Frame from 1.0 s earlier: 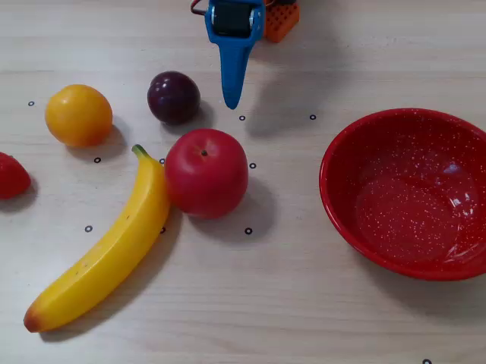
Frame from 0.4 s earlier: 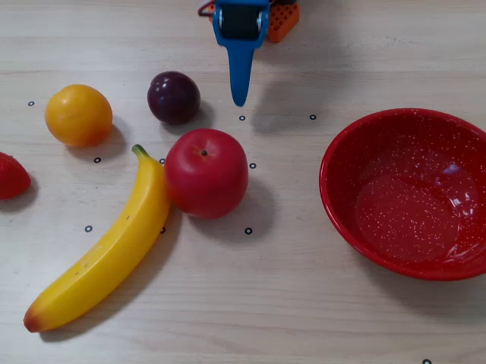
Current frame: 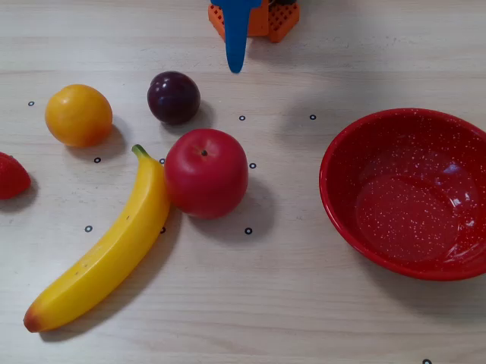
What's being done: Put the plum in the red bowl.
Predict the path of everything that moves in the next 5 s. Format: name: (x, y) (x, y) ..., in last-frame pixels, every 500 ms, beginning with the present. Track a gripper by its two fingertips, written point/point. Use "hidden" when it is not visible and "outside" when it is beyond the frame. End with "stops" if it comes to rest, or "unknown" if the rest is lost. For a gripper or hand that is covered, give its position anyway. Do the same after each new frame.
dark purple plum: (174, 98) (174, 98) (174, 98) (174, 98) (174, 98) (174, 96) (158, 76) (133, 42) (195, 79) (279, 134) (364, 189)
blue robot gripper: (235, 71)/(236, 65) (183, 60)/(194, 34) (158, 77)/(172, 27) (167, 109)/(173, 54) (173, 126)/(174, 73) (175, 128)/(174, 81) (157, 106)/(159, 63) (125, 71)/(136, 31) (205, 95)/(197, 53) (313, 133)/(279, 87) (421, 171)/(362, 121)

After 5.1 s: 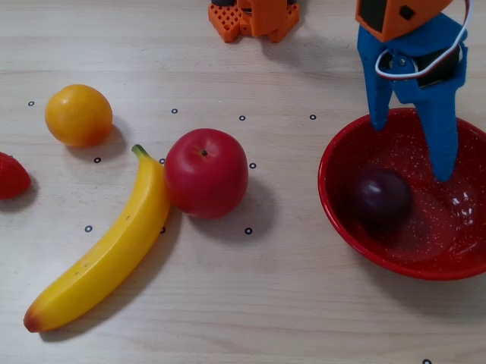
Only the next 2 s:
dark purple plum: (380, 199) (423, 213) (450, 221) (452, 220) (454, 218)
blue robot gripper: (443, 179)/(378, 128) (355, 82)/(329, 59) (295, 36)/(292, 30) (275, 66)/(273, 61) (256, 97)/(255, 92)

